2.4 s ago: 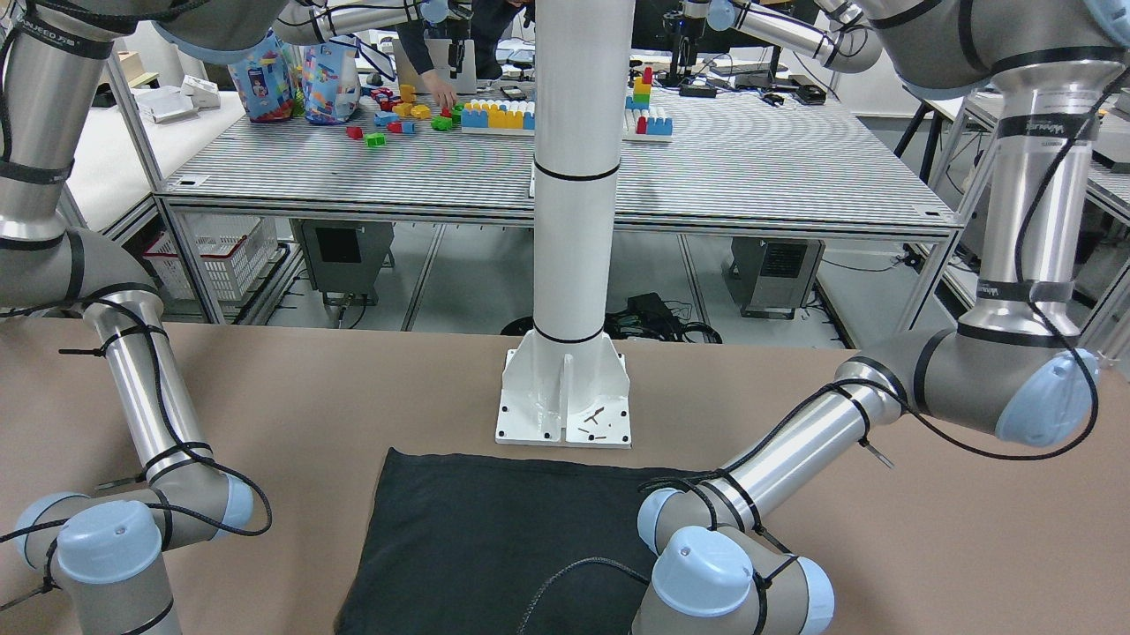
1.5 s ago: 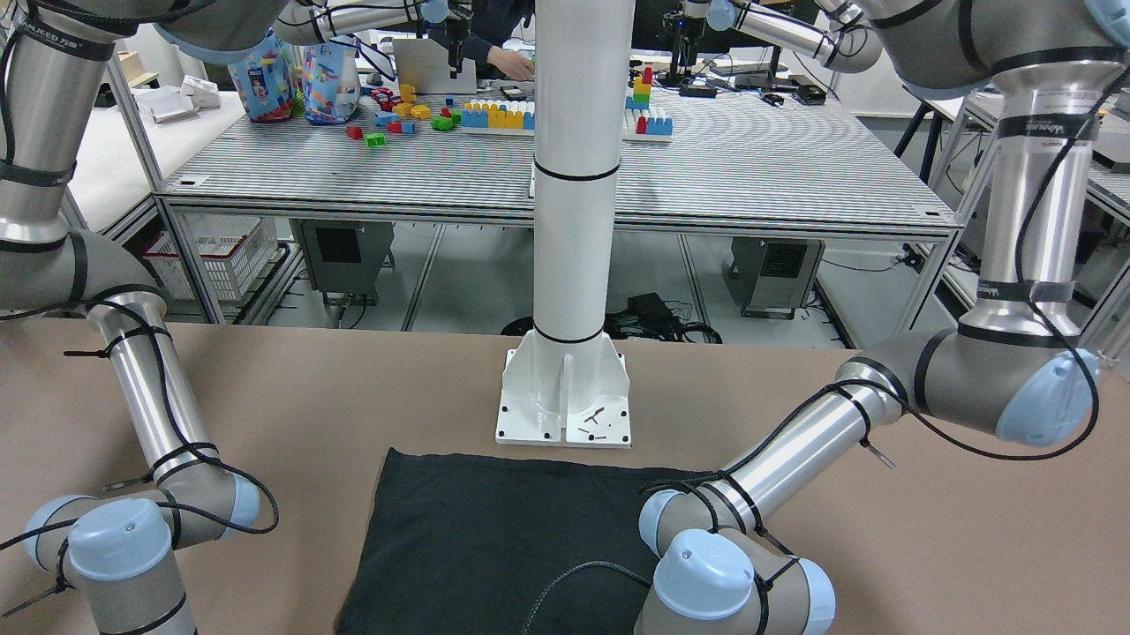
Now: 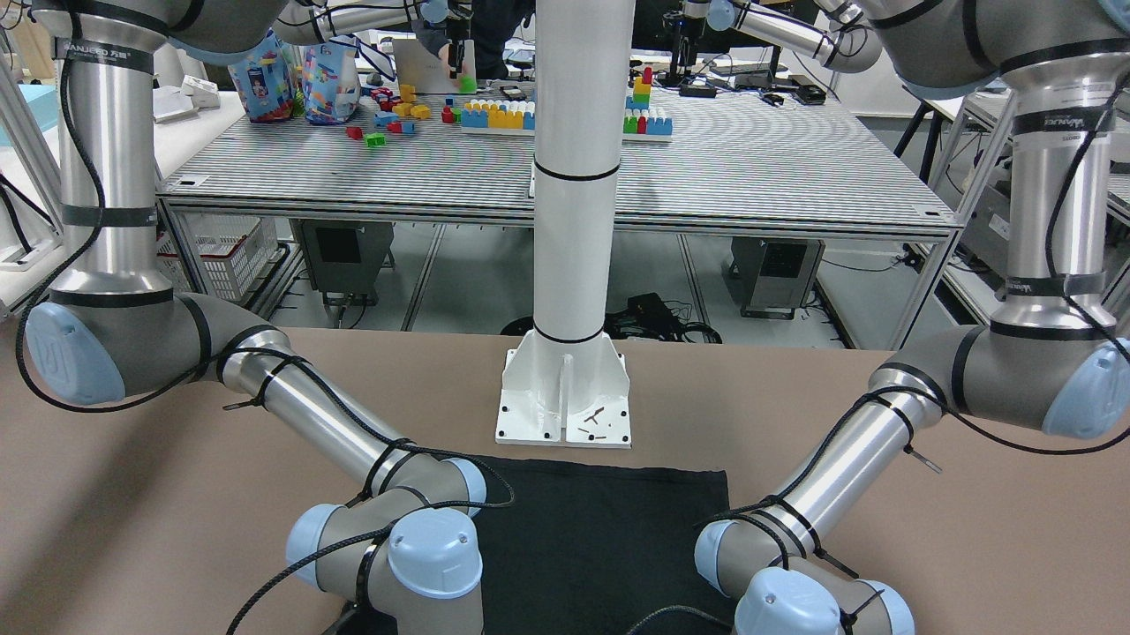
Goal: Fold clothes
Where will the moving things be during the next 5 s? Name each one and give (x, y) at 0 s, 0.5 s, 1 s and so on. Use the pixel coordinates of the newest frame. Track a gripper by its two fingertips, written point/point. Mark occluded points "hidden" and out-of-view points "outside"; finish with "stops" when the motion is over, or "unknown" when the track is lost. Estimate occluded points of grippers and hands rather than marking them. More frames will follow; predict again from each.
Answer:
left gripper: outside outside outside outside outside (410, 512)/(468, 515) (400, 489)/(452, 492) (392, 470)/(439, 472) (390, 465)/(435, 466) (388, 460)/(432, 461) (387, 457)/(429, 457)
right gripper: outside outside outside outside outside (657, 557)/(726, 575) (667, 510)/(727, 526) (676, 473)/(727, 486) (686, 471)/(726, 482) (697, 470)/(725, 478) (706, 469)/(723, 474)

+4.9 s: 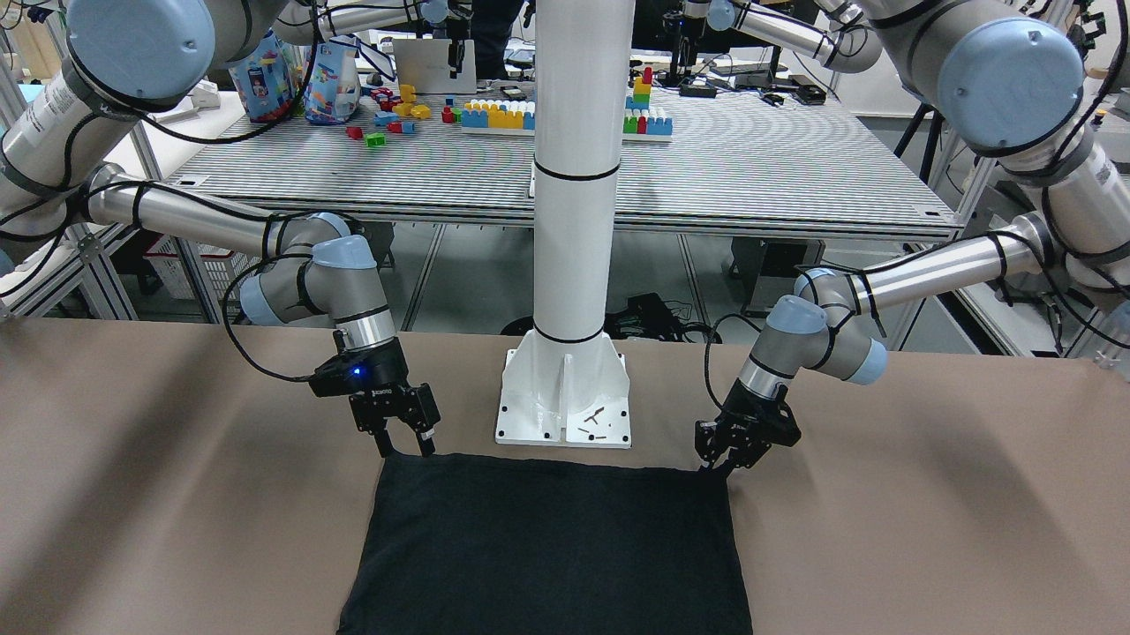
left gripper: (387, 457)/(429, 457) (387, 457)/(429, 457) (387, 457)/(429, 457) (387, 457)/(429, 457) (383, 455)/(420, 455) (379, 454)/(409, 454) (375, 452)/(399, 452) (380, 452)/(398, 452) (386, 455)/(396, 455) (392, 446)/(400, 446) (397, 436)/(404, 436)

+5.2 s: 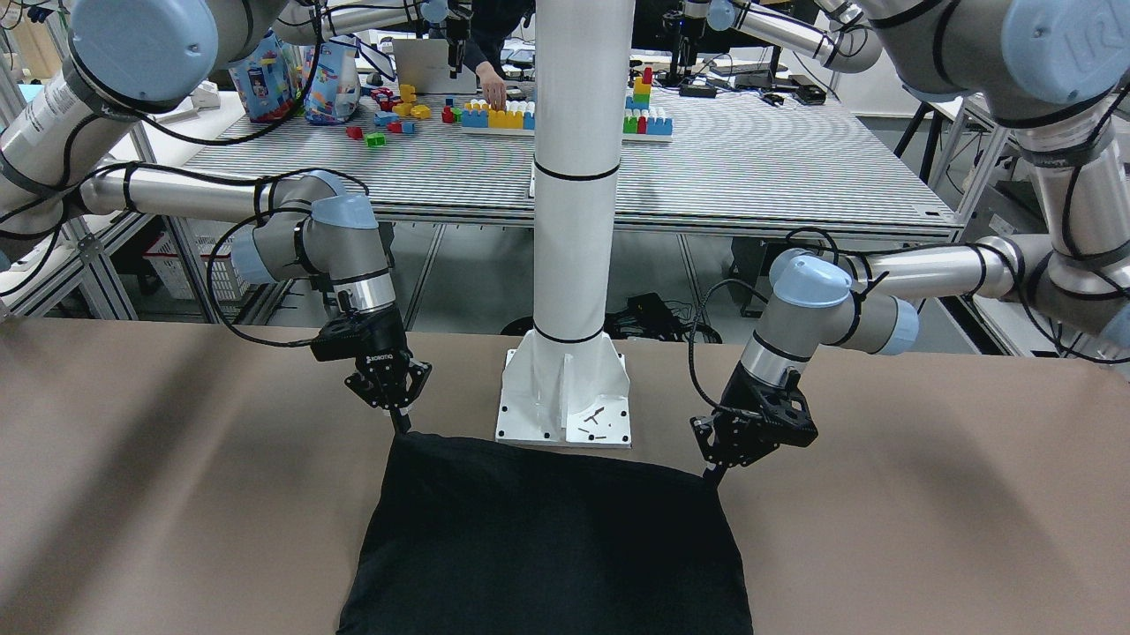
black T-shirt: (546, 547) (548, 534) (551, 520) (554, 507) (542, 530) (528, 557) (514, 583) stops
left gripper: (399, 432)/(406, 432) (409, 400)/(415, 400) (419, 367)/(424, 367) (428, 334)/(434, 334) (388, 395)/(394, 395) (343, 464)/(350, 464) (298, 532)/(305, 532) (291, 561)/(310, 561) (290, 581)/(323, 583) (289, 580)/(341, 579) (288, 570)/(362, 564)
right gripper: (708, 482)/(715, 485) (708, 449)/(714, 453) (708, 417)/(714, 421) (708, 385)/(713, 389) outside outside outside outside outside outside (712, 589)/(780, 610)

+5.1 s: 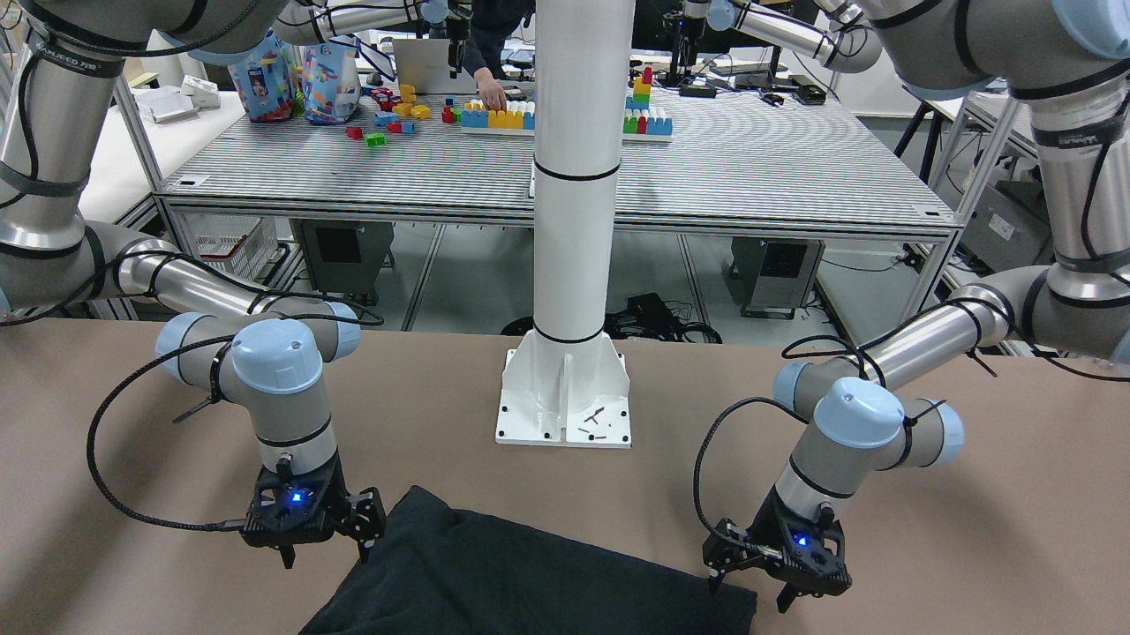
black T-shirt: (508, 589) (508, 589) (508, 589) (510, 589) (522, 588) (535, 590) (549, 594) (561, 598) stops
left gripper: (288, 568)/(365, 561) (290, 567)/(367, 560) (293, 565)/(369, 558) (295, 564)/(371, 557) (299, 563)/(373, 557) (301, 564)/(375, 559) (302, 566)/(375, 561) (309, 571)/(380, 566) (350, 592)/(414, 594) (392, 614)/(448, 621) (407, 612)/(456, 615)
right gripper: (712, 589)/(780, 610) (717, 597)/(767, 614) (723, 604)/(753, 618) (727, 610)/(742, 621) outside outside outside outside outside outside outside

